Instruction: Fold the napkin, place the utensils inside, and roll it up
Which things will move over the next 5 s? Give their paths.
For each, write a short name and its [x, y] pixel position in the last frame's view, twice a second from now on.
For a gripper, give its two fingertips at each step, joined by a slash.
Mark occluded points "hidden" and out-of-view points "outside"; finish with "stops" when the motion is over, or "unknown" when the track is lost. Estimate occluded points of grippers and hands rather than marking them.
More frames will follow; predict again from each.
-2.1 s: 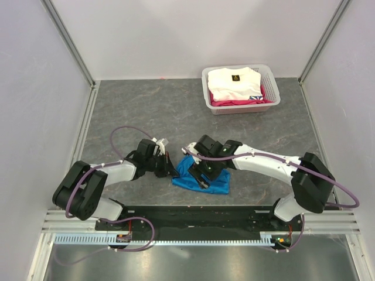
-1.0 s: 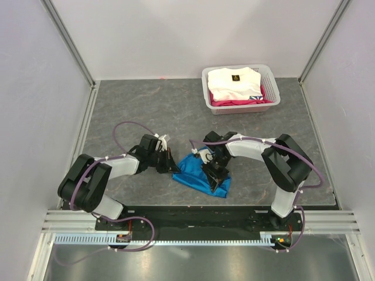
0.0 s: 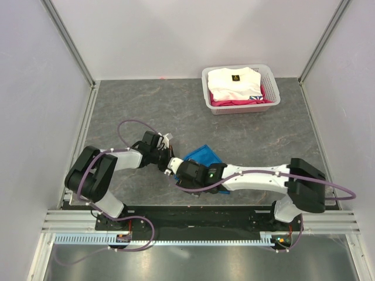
blue cloth napkin: [204, 171] [204, 171] [204, 174] [204, 178] [202, 183] [203, 184] [203, 184] [202, 182] stops
robot's left gripper: [182, 171]/[182, 171] [182, 171]/[182, 171] [182, 171]/[182, 171] [170, 166]/[180, 164] [167, 169]/[178, 168] [172, 172]/[180, 172] [178, 175]/[178, 175] [176, 174]/[176, 174] [176, 174]/[176, 174] [176, 173]/[176, 173] [173, 168]/[182, 165]
robot's right gripper: [193, 187]/[200, 173] [193, 187]/[199, 173] [194, 183]/[195, 179] [192, 184]/[193, 182] [191, 189]/[192, 189] [191, 189]/[192, 189] [190, 189]/[192, 188] [192, 174]/[199, 167] [195, 186]/[203, 173] [192, 190]/[198, 177] [194, 184]/[196, 182]

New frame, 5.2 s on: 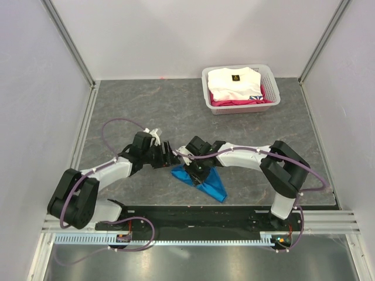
blue cloth napkin: [202, 180] [201, 183] [199, 184] [199, 184] [198, 184] [198, 184] stops
robot's left gripper: [169, 164]/[179, 162] [170, 170]/[178, 169] [176, 174]/[176, 174] [178, 171]/[178, 171] [179, 171]/[179, 171] [177, 170]/[181, 169] [165, 165]/[175, 163] [169, 167]/[177, 166] [176, 168]/[176, 168] stops
robot's right gripper: [194, 185]/[196, 183] [192, 190]/[193, 189] [191, 190]/[193, 189] [190, 182]/[198, 172] [192, 190]/[199, 177] [193, 188]/[196, 183] [192, 185]/[194, 183] [192, 186]/[193, 185] [192, 187]/[193, 185] [189, 185]/[197, 174] [191, 188]/[198, 176]

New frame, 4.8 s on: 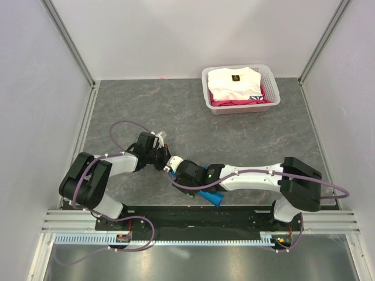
robot's left gripper: [178, 167]/[178, 167] [177, 168]/[179, 167] [165, 164]/[175, 162] [165, 170]/[173, 168] [172, 171]/[174, 171] [175, 168]/[175, 168] [176, 169]/[176, 169] [176, 170]/[176, 170] [175, 169]/[177, 169] [162, 161]/[173, 159] [167, 169]/[175, 168]
robot's right gripper: [187, 189]/[195, 176] [191, 186]/[194, 181] [187, 189]/[189, 186] [189, 189]/[191, 188] [189, 189]/[190, 188] [189, 182]/[197, 172] [188, 191]/[194, 179] [190, 187]/[196, 177] [190, 185]/[193, 180] [189, 185]/[190, 183] [189, 187]/[190, 186]

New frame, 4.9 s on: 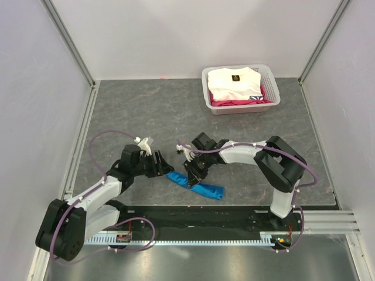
robot's left gripper: [165, 170]/[173, 169] [171, 172]/[175, 171] [175, 169]/[175, 169] [177, 168]/[177, 168] [175, 168]/[178, 167] [166, 162]/[175, 160] [174, 167]/[175, 166] [178, 165]/[178, 165] [180, 164]/[180, 164] [175, 164]/[181, 161] [171, 166]/[178, 164]
robot's right gripper: [189, 187]/[190, 186] [189, 186]/[189, 186] [189, 180]/[193, 177] [187, 188]/[193, 175] [190, 181]/[192, 178] [190, 180]/[191, 178] [188, 181]/[189, 180] [186, 179]/[193, 169] [190, 183]/[197, 169] [192, 179]/[194, 177] [188, 182]/[189, 180]

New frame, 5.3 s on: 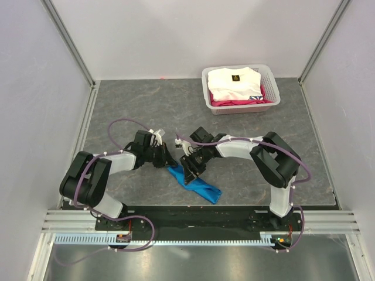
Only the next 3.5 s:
blue cloth napkin: [195, 184] [195, 184] [195, 184] [196, 184] [198, 175] [199, 160] [198, 154] [197, 153]
robot's left gripper: [177, 165]/[177, 164] [178, 164]/[178, 164] [178, 164]/[178, 164] [178, 162]/[180, 161] [161, 152]/[173, 146] [151, 143]/[164, 136] [146, 143]/[160, 138] [139, 140]/[155, 140]
robot's right gripper: [186, 184]/[190, 179] [184, 185]/[194, 173] [183, 185]/[194, 172] [185, 183]/[193, 174] [191, 172]/[197, 168] [192, 155]/[198, 152] [187, 150]/[201, 142] [207, 123]/[225, 119]

